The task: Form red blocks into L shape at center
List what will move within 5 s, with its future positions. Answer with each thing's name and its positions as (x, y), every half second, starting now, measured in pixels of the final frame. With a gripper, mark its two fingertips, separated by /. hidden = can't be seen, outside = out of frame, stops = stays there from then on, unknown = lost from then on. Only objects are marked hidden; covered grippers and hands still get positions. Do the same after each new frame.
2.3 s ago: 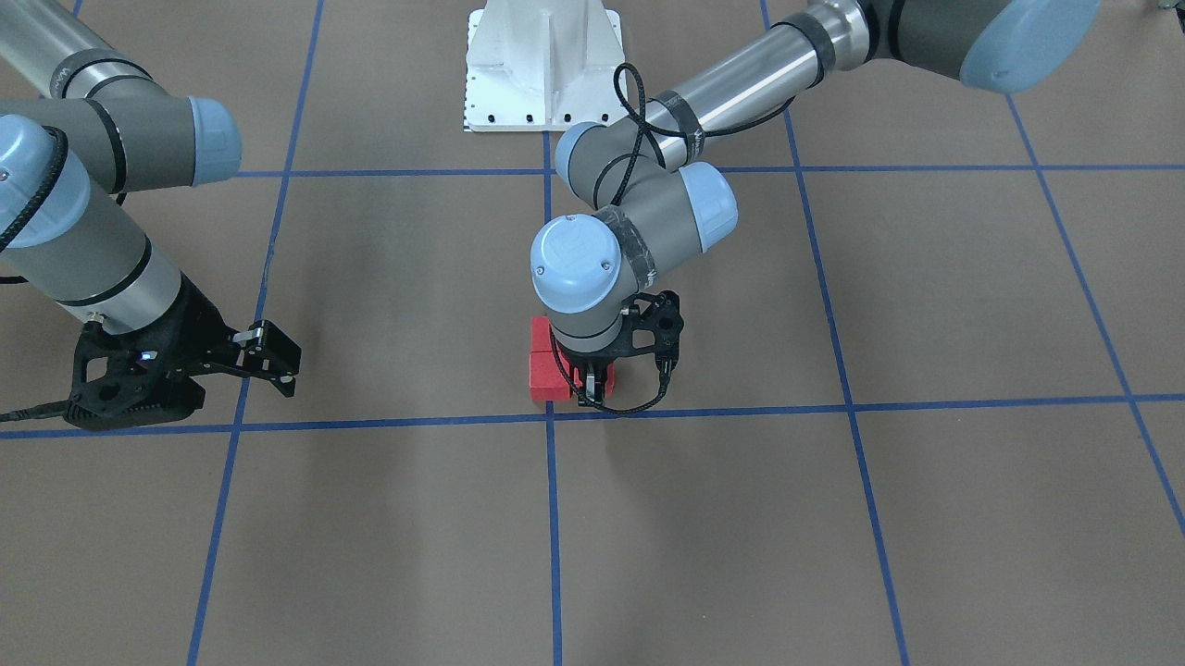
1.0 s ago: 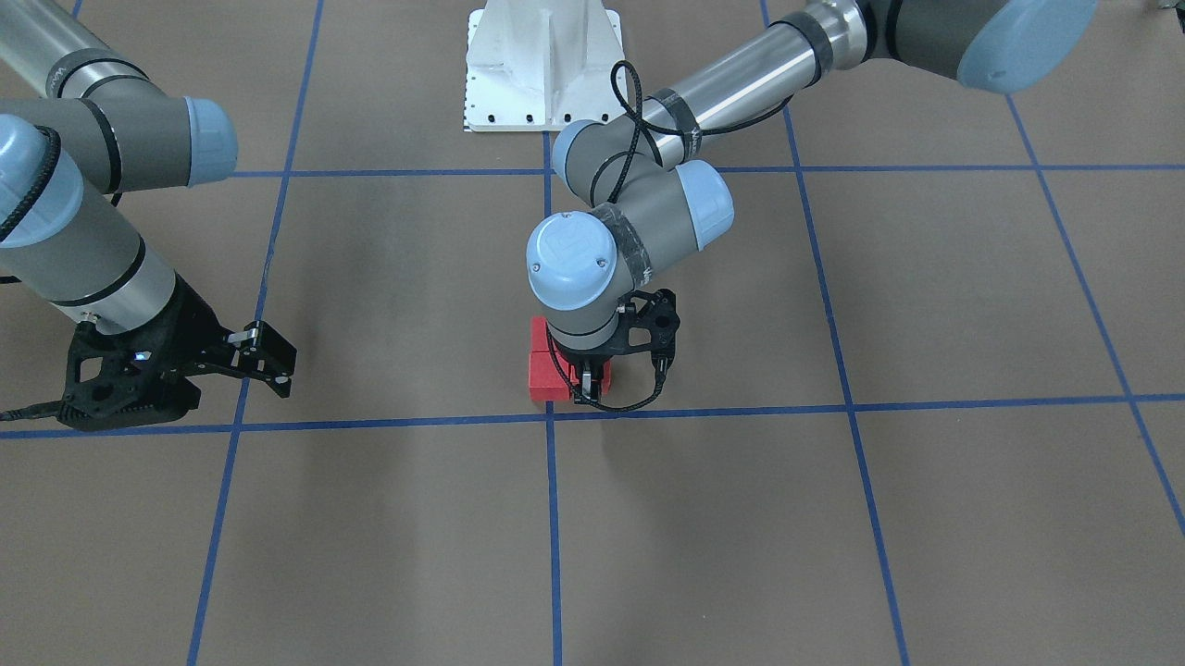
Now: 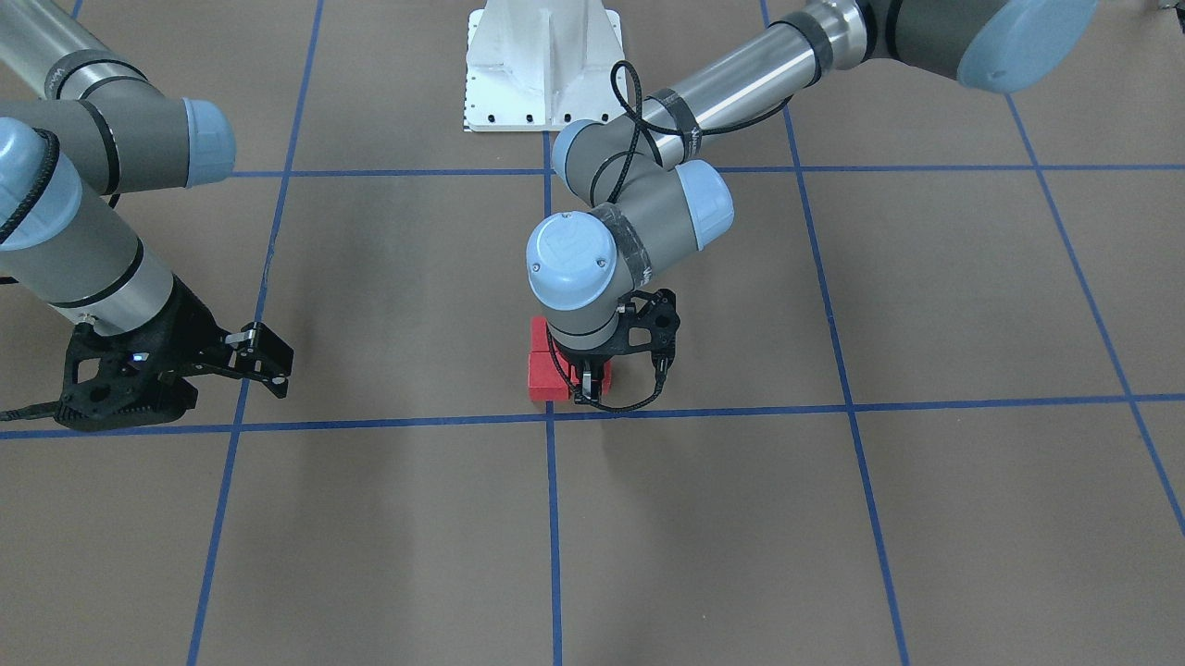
robot's left gripper: (596, 356)/(593, 393) (594, 357)/(591, 394) (593, 358)/(590, 395) (593, 351)/(589, 400) (594, 346)/(589, 406) (627, 340)/(619, 407) (749, 323)/(711, 383) (984, 329)/(916, 364) outside/(1128, 317) outside outside
robot's right gripper: (281, 392)/(197, 403) (281, 392)/(196, 403) (280, 393)/(196, 403) (280, 393)/(196, 403) (277, 394)/(193, 405) (262, 398)/(176, 408) (241, 411)/(152, 421) (125, 432)/(27, 438) outside outside outside

